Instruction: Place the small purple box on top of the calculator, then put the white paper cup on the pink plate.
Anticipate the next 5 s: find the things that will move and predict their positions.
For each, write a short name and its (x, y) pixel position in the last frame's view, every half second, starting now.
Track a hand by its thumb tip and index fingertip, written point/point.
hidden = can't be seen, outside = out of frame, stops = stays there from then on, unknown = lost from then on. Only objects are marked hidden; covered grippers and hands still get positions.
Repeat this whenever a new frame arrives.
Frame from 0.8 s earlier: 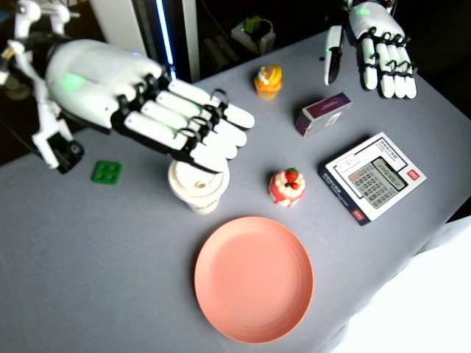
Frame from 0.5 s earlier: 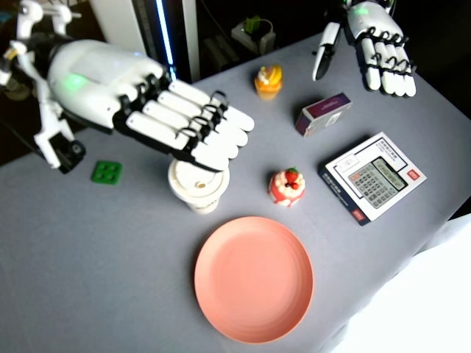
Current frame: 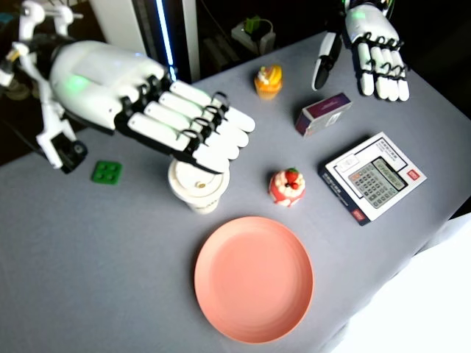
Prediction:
small purple box: (324, 115) (324, 115) (321, 111) (319, 107) (334, 101) (360, 104) (371, 125) (378, 150) (383, 162) stops
left robot hand: (185, 107)/(252, 126) (191, 103)/(257, 120) (190, 104)/(256, 122) (188, 106)/(255, 124) (190, 108)/(257, 125) (190, 109)/(257, 127) (190, 112)/(256, 130) (189, 115)/(256, 133) (190, 116)/(256, 134) (187, 112)/(254, 129) (185, 114)/(246, 133)
right robot hand: (315, 89)/(367, 94) (306, 93)/(350, 115) (308, 96)/(335, 120) (309, 99)/(320, 124) (321, 94)/(336, 118) (345, 96)/(364, 121) (357, 117)/(381, 144) (365, 141)/(395, 171) (359, 152)/(411, 186) (356, 140)/(427, 169) (359, 121)/(434, 136)

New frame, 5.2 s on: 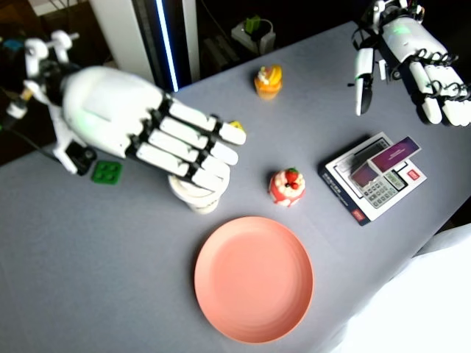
white paper cup: (199, 182) (199, 182) (199, 181) (200, 179) (214, 186) (236, 201) (252, 236) (252, 252) (255, 256) stops
left robot hand: (185, 118)/(243, 139) (198, 144)/(248, 170) (194, 155)/(245, 188) (191, 158)/(241, 192) (204, 167)/(258, 202) (224, 184)/(288, 223) (240, 213)/(306, 268) (243, 224)/(298, 287) (258, 224)/(316, 294) (263, 216)/(323, 279) (263, 187)/(333, 240)
right robot hand: (359, 114)/(435, 122) (355, 113)/(425, 121) (355, 114)/(422, 122) (353, 114)/(418, 124) (350, 114)/(412, 123) (347, 112)/(407, 121) (339, 109)/(401, 118) (336, 108)/(394, 115) stops

